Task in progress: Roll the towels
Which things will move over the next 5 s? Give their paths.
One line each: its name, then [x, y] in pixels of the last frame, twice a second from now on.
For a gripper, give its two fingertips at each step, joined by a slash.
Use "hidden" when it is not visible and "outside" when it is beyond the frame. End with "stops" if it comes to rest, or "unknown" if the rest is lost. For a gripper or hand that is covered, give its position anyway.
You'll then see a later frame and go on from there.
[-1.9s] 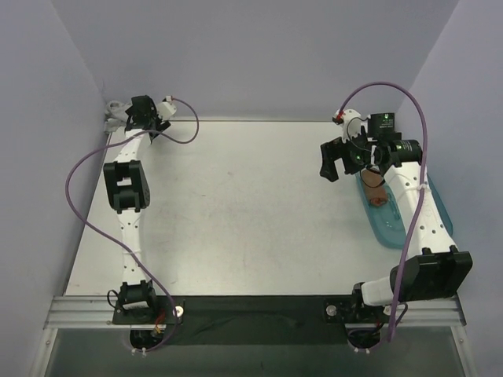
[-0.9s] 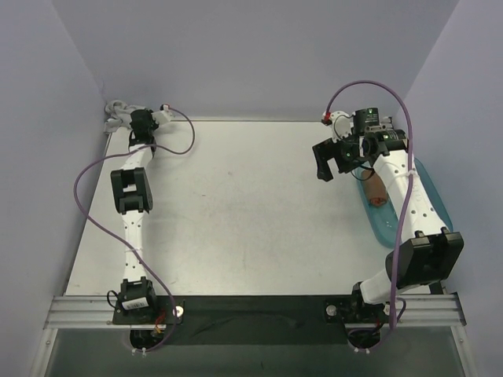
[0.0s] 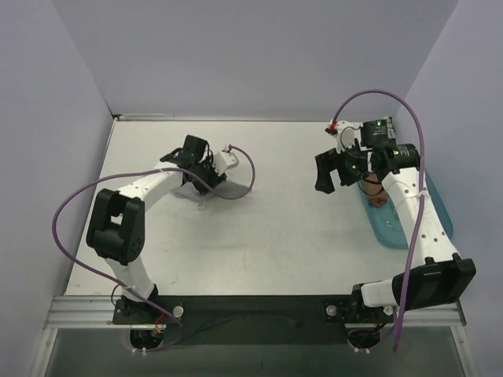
grey towel with panda print: [207, 191] [210, 193] [211, 193] [211, 193] [206, 195] [204, 197] [204, 197] [204, 197] [209, 192] [217, 185] [220, 231]
robot's left gripper: [208, 181]/[213, 190] [176, 170]/[193, 181] [162, 177]/[177, 184] [165, 185]/[176, 190] [160, 186]/[160, 186] [157, 192]/[157, 192] [158, 194]/[158, 194] [157, 190]/[157, 190] [153, 182]/[153, 182] [150, 166]/[150, 166] [156, 193]/[156, 193]
robot's right gripper: [316, 187]/[340, 175] [299, 209]/[312, 202] [263, 207]/[275, 200] [249, 209]/[259, 204] [268, 209]/[270, 209] [275, 199]/[283, 195] [251, 204]/[263, 198] [249, 201]/[251, 201] [288, 186]/[290, 185] [304, 179]/[306, 178] [293, 263]/[302, 251]

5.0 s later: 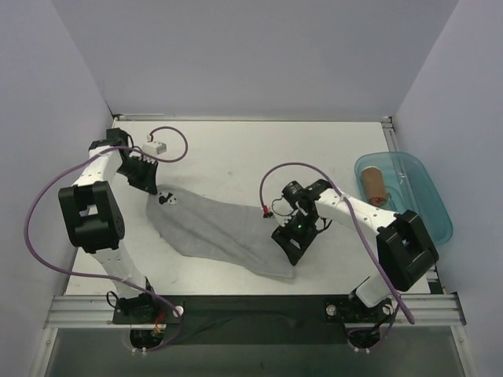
grey towel with panda print: [220, 231] [221, 234] [222, 231] [225, 214] [229, 196] [236, 216] [239, 232] [239, 221] [241, 216] [241, 215] [237, 208]
robot's left gripper: [156, 193]/[156, 193] [161, 198]/[161, 198] [161, 197]/[161, 197] [160, 194]/[160, 194] [155, 175]/[155, 175] [156, 204]/[156, 204] [163, 212]/[163, 212] [170, 200]/[170, 200] [161, 184]/[172, 186] [178, 187]/[182, 188] [175, 177]/[179, 178]
robot's right gripper: [293, 263]/[302, 251] [291, 205]/[301, 200] [283, 221]/[292, 215] [292, 219]/[293, 218] [314, 177]/[316, 175] [336, 207]/[338, 205] [320, 201]/[321, 200] [306, 184]/[307, 183] [303, 177]/[314, 171] [303, 187]/[306, 186] [303, 183]/[306, 182]

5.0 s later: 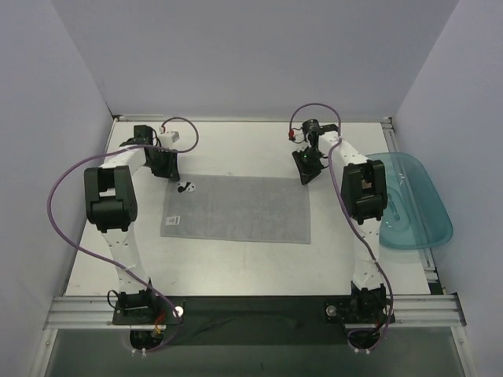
grey towel with panda print: [237, 208] [235, 207] [235, 207] [235, 207] [236, 208] [235, 212] [230, 218] stops
robot's left gripper: [175, 177]/[179, 178] [171, 169]/[182, 172] [168, 222]/[172, 224] [166, 226]/[169, 227] [164, 231]/[167, 232] [160, 239]/[162, 239] [151, 211]/[162, 218] [158, 180]/[165, 183] [159, 181]/[167, 183] [160, 183]/[168, 185] [166, 182]/[169, 183]
robot's right gripper: [303, 183]/[306, 182] [301, 169]/[315, 165] [303, 228]/[307, 226] [301, 230]/[303, 228] [304, 237]/[306, 235] [305, 241]/[306, 239] [299, 226]/[309, 216] [303, 182]/[314, 177] [297, 189]/[305, 186] [297, 189]/[299, 189] [297, 190]/[298, 189]

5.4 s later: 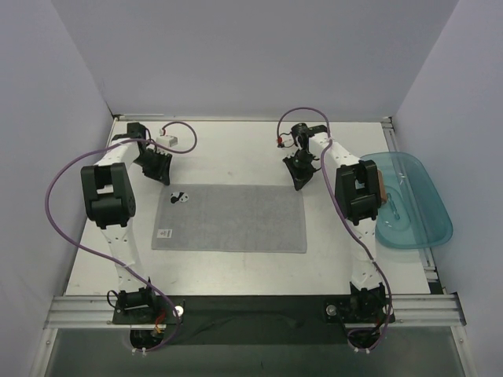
robot's left gripper: [166, 182]/[170, 184] [168, 184]/[168, 184] [169, 173]/[169, 173] [165, 196]/[165, 196] [168, 224]/[168, 224] [166, 215]/[166, 215] [165, 226]/[165, 226] [166, 235]/[166, 235] [163, 216]/[163, 216] [164, 229]/[164, 229] [164, 226]/[164, 226]
robot's right gripper: [297, 189]/[299, 189] [297, 186]/[298, 185] [303, 174]/[305, 173] [310, 196]/[311, 195] [305, 217]/[307, 216] [308, 212]/[309, 211] [311, 222]/[313, 221] [309, 226]/[310, 225] [310, 213]/[311, 212] [309, 231]/[311, 230] [307, 222]/[309, 221]

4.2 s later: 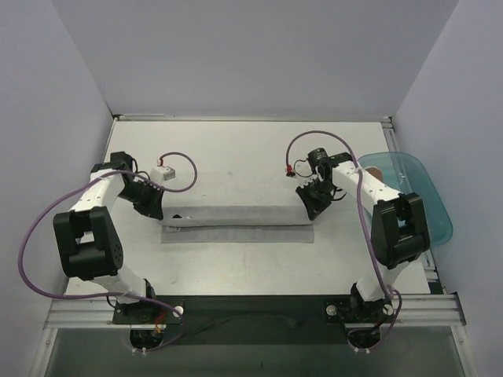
robot's left gripper: [163, 217]/[163, 217] [165, 232]/[165, 232] [162, 223]/[162, 223] [164, 233]/[164, 233] [160, 221]/[167, 227] [168, 231]/[170, 233] [171, 216]/[173, 217] [190, 203]/[191, 203] [218, 204]/[218, 203] [206, 210]/[206, 210] [199, 212]/[199, 212]
robot's right gripper: [311, 218]/[313, 217] [309, 231]/[310, 230] [309, 217]/[310, 216] [309, 228]/[311, 227] [304, 216]/[313, 210] [298, 228]/[303, 225] [301, 206]/[306, 205] [281, 204]/[284, 204] [247, 211]/[249, 211] [265, 210]/[267, 211] [293, 208]/[295, 209]

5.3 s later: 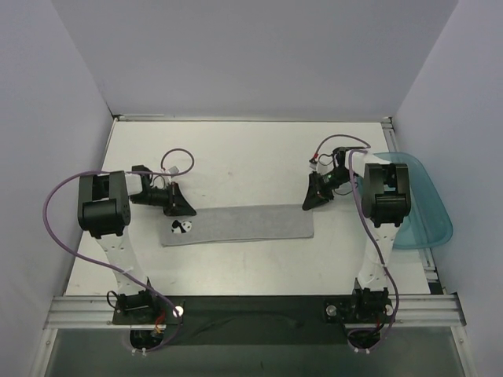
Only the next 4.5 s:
robot's left gripper: [195, 212]/[195, 212] [185, 206]/[186, 206] [166, 214]/[166, 213] [161, 215]/[164, 213] [155, 205]/[163, 204] [154, 207]/[163, 206] [164, 207]/[173, 208] [183, 215]/[189, 215] [187, 222]/[191, 221] [187, 221]/[191, 220]
robot's right gripper: [303, 208]/[304, 209] [304, 200]/[307, 200] [303, 207]/[306, 208] [302, 200]/[307, 200] [306, 200]/[318, 200] [300, 214]/[311, 213] [307, 213]/[309, 213] [313, 202]/[315, 202] [274, 200]/[275, 199] [246, 210]/[248, 209]

